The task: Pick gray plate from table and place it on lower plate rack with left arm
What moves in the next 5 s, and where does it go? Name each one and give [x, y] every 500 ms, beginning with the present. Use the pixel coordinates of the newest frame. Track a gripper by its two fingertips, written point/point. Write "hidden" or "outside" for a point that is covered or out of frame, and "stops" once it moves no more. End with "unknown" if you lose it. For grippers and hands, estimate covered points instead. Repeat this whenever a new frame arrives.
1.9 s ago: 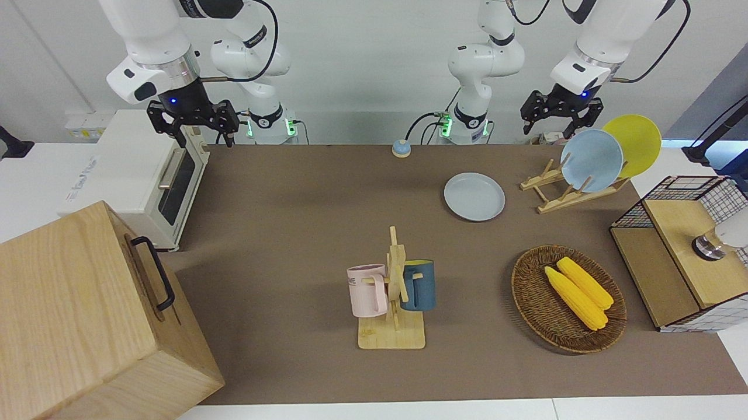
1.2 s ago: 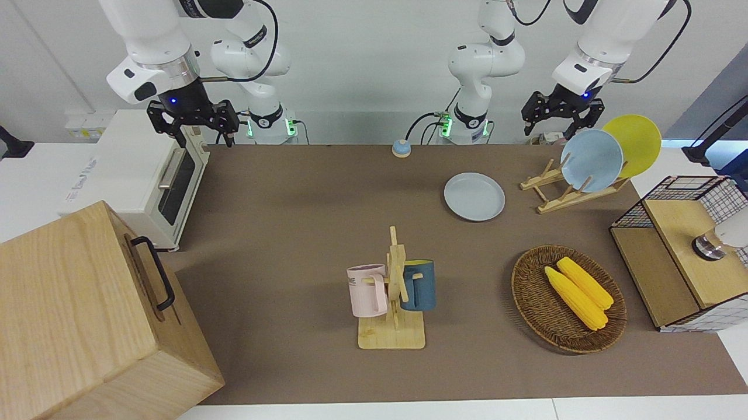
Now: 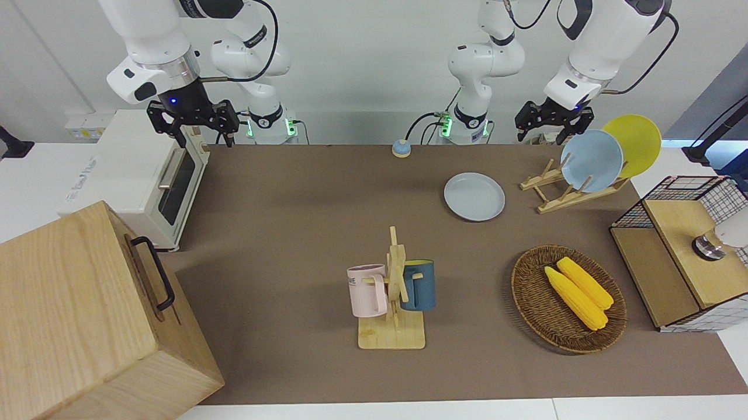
gray plate: [475, 196] [475, 196] [475, 196] [475, 196] [475, 196] [470, 198] [465, 199] [466, 199] [467, 197] [475, 183] [492, 158]
right gripper: [519, 140]/[559, 145] [498, 174]/[532, 177] [488, 190]/[520, 191] [484, 199]/[514, 201] [481, 203]/[509, 206] [483, 206]/[500, 209] [489, 208]/[492, 209] [489, 206]/[493, 207] [493, 198]/[496, 199] [503, 182]/[506, 184] [523, 156]/[526, 157]

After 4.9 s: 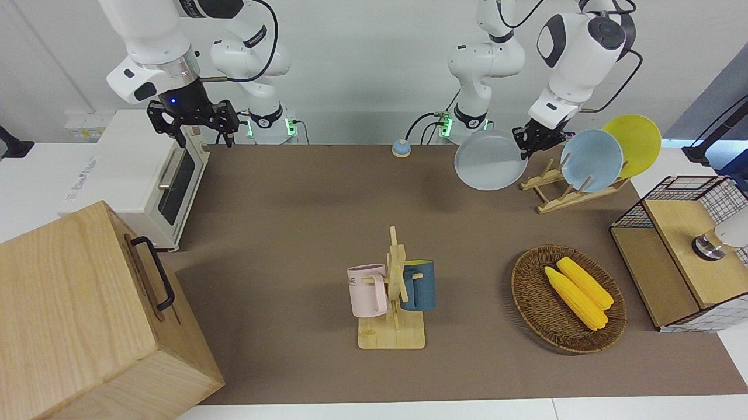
gray plate: [491, 160] [502, 145] [520, 140] [548, 137] [561, 138] [570, 147] [567, 161] [565, 167] [564, 170] [560, 173] [556, 175]
right gripper: [521, 157]/[525, 159] [534, 143]/[537, 144] [554, 135]/[557, 135] [581, 125]/[585, 125] [591, 119]/[594, 118] [595, 124]/[598, 122] [589, 138]/[592, 136] [585, 144]/[589, 141] [583, 148]/[586, 146] [579, 151]/[583, 149] [575, 153]/[578, 151]

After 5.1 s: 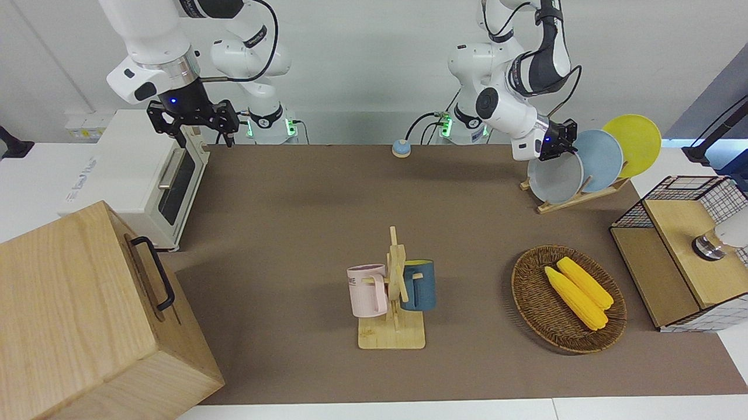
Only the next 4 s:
right gripper: [574, 154]/[577, 152] [565, 154]/[578, 143] [556, 153]/[579, 135] [547, 152]/[578, 127] [522, 144]/[557, 127] [497, 135]/[537, 126] [481, 134]/[523, 132] [491, 144]/[532, 143] [504, 146]/[546, 147]

